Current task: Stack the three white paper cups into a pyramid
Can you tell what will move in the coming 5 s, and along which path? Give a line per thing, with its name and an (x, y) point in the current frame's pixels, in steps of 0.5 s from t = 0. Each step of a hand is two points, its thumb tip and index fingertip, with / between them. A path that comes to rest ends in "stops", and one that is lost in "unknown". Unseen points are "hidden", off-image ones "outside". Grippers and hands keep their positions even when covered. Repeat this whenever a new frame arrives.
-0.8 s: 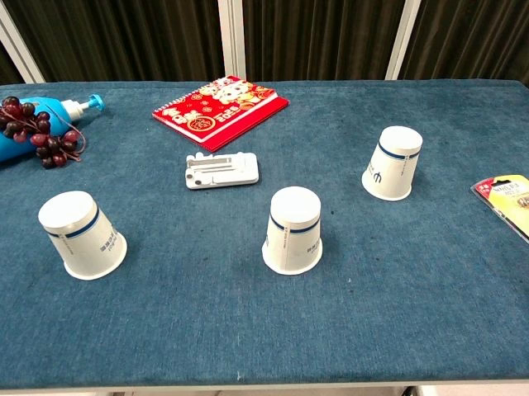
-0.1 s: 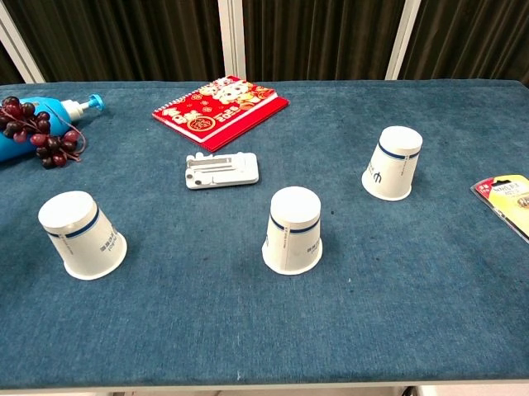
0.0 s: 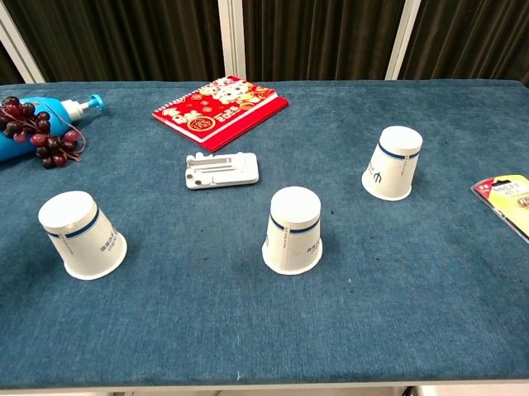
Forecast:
white paper cup with blue stripe: (83, 235) (83, 235) (82, 233) (113, 225) (186, 220) (224, 228) (231, 229) stops
white paper cup with blue stripe: (393, 163) (393, 163) (393, 163) (393, 163) (393, 163) (393, 163) (393, 163) (393, 163) (389, 161) (365, 122) (305, 131)
left robot hand: outside (75, 238)/(92, 181) (73, 240)/(85, 189) (103, 235)/(107, 188) (181, 229)/(176, 181) (212, 240)/(210, 185) (136, 210)/(139, 146) outside outside outside outside
right robot hand: outside outside outside outside outside outside outside (431, 162)/(397, 109) (407, 161)/(381, 127) (387, 122)/(358, 81) (330, 130)/(289, 85)

